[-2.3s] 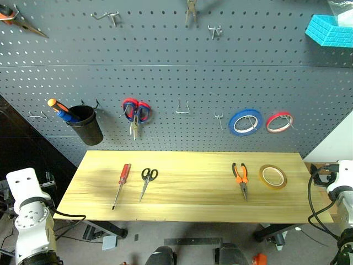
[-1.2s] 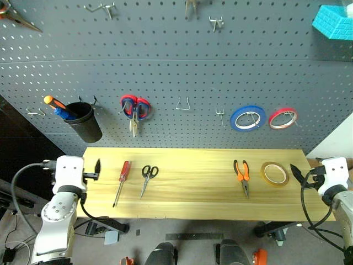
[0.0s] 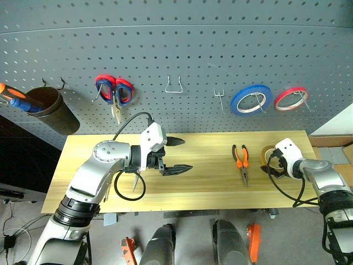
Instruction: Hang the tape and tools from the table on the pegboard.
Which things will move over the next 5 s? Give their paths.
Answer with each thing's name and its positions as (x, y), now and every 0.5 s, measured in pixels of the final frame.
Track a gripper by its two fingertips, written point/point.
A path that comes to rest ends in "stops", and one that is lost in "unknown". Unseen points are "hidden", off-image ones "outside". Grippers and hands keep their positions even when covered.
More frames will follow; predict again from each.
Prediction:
yellow tape roll: (273, 157) (275, 160) (277, 163) (267, 160) (238, 120) (233, 117) (222, 115) (218, 112) (215, 110) (210, 109) (207, 108)
orange-handled pliers: (241, 162) (242, 163) (243, 163) (242, 162) (240, 161) (240, 161) (238, 161) (236, 160) (234, 159) (232, 158) (231, 157)
black-handled scissors: (139, 170) (140, 169) (141, 168) (140, 168) (138, 168) (138, 168) (137, 168) (136, 168) (134, 168) (132, 169) (130, 171)
red-handled screwdriver: (111, 177) (112, 174) (113, 171) (113, 171) (109, 173) (108, 173) (108, 173) (107, 174) (105, 175) (103, 176) (101, 177)
left gripper: (185, 142)/(193, 167) (180, 143)/(189, 168) (173, 145)/(184, 168) (171, 144)/(182, 166) (161, 128)/(175, 147) (157, 125)/(173, 144) (155, 122)/(172, 140) (155, 119)/(172, 138) (154, 123)/(170, 143) (156, 130)/(169, 151) (159, 136)/(169, 160)
right gripper: (261, 167)/(283, 155) (265, 172)/(281, 163) (272, 173)/(279, 169) (259, 174)/(265, 171) (225, 139)/(229, 132) (221, 136)/(225, 129) (213, 134)/(216, 127) (210, 130)/(213, 124) (211, 148)/(227, 134) (215, 159)/(239, 145) (222, 156)/(245, 152)

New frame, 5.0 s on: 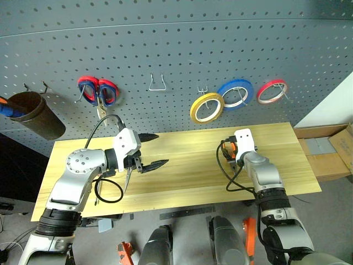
orange-handled pliers: (231, 157) (231, 156) (229, 158) (218, 143) (198, 101) (173, 59) (157, 49) (141, 38) (148, 54) (158, 67) (170, 77)
left gripper: (159, 136)/(169, 160) (156, 138)/(166, 162) (148, 139)/(161, 160) (136, 138)/(152, 156) (126, 132)/(144, 148) (115, 127)/(137, 141) (115, 118)/(137, 132) (114, 109)/(137, 123) (119, 104)/(142, 118) (122, 111)/(145, 125) (128, 132)/(149, 143)
right gripper: (222, 156)/(245, 152) (225, 158)/(237, 156) (225, 159)/(233, 157) (211, 145)/(223, 140) (187, 103)/(205, 92) (159, 62)/(183, 46) (144, 52)/(168, 34) (128, 41)/(153, 21) (136, 56)/(160, 39) (153, 72)/(177, 54) (178, 87)/(203, 66)

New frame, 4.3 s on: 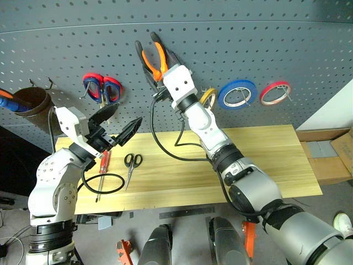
yellow tape roll: (205, 104) (206, 104) (206, 103) (205, 103) (206, 103) (206, 103) (205, 103) (207, 103) (209, 103) (211, 104) (212, 107)
orange-handled pliers: (154, 63) (165, 73) (176, 83) (174, 83) (176, 82) (175, 82) (175, 82) (176, 82) (179, 82) (181, 84) (183, 87)
black-handled scissors: (131, 169) (132, 169) (132, 168) (131, 168) (131, 167) (130, 168) (127, 168) (121, 163) (115, 136) (113, 126) (112, 118)
left gripper: (120, 103)/(143, 117) (126, 124)/(147, 136) (132, 145)/(151, 155) (115, 167)/(141, 174) (109, 174)/(133, 181) (116, 172)/(131, 177) (120, 172)/(125, 174) (116, 167)/(121, 168) (113, 141)/(119, 142) (111, 132)/(117, 133) (110, 124)/(116, 126)
right gripper: (143, 66)/(166, 49) (168, 81)/(192, 61) (193, 97)/(219, 73) (194, 173)/(205, 149) (183, 184)/(194, 160) (182, 185)/(194, 160) (183, 183)/(194, 158) (184, 170)/(197, 144) (182, 148)/(194, 114) (182, 146)/(193, 108) (185, 145)/(195, 108)

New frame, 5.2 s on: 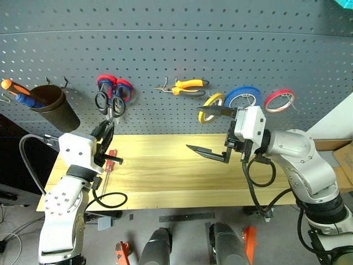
yellow tape roll: (212, 108) (211, 109) (210, 109) (209, 109) (208, 109) (206, 107) (204, 105) (203, 104) (205, 105) (211, 107) (211, 109)
orange-handled pliers: (184, 88) (183, 89) (182, 89) (182, 89) (180, 89) (177, 87) (174, 85) (173, 85) (175, 85) (183, 87) (184, 89)
black-handled scissors: (110, 114) (105, 113) (105, 110) (108, 106) (106, 105) (101, 103) (95, 102) (95, 102) (98, 102) (108, 101) (111, 101)
red-handled screwdriver: (109, 171) (108, 173) (107, 174) (107, 174) (106, 175) (103, 175) (101, 175) (94, 170) (82, 154) (61, 115) (34, 70)
left gripper: (107, 120)/(114, 122) (103, 119)/(109, 121) (97, 126)/(113, 127) (91, 139)/(121, 137) (80, 155)/(110, 155) (83, 163)/(109, 164) (96, 164)/(110, 164) (94, 156)/(103, 155) (80, 139)/(90, 138) (50, 93)/(65, 93) (14, 48)/(31, 43)
right gripper: (186, 145)/(196, 108) (185, 144)/(195, 107) (185, 145)/(195, 109) (186, 146)/(196, 112) (177, 155)/(191, 131) (166, 158)/(183, 138) (164, 156)/(182, 136) (165, 154)/(180, 129) (164, 151)/(176, 119) (167, 144)/(177, 111) (169, 137)/(178, 104)

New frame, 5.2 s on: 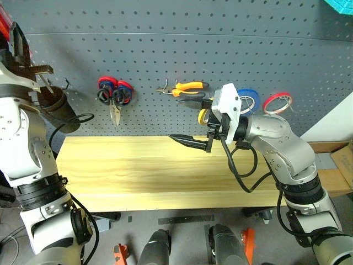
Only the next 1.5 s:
yellow tape roll: (211, 109) (207, 109) (206, 110) (202, 112)
orange-handled pliers: (184, 89) (180, 90) (179, 91) (175, 93)
red-handled screwdriver: (22, 51) (30, 73) (52, 99) (51, 104)
left gripper: (0, 30)/(15, 22) (1, 52)/(20, 45) (22, 70)/(47, 58) (111, 63)/(138, 76)
right gripper: (168, 135)/(178, 101) (169, 135)/(179, 101) (173, 135)/(183, 103) (185, 137)/(196, 107)

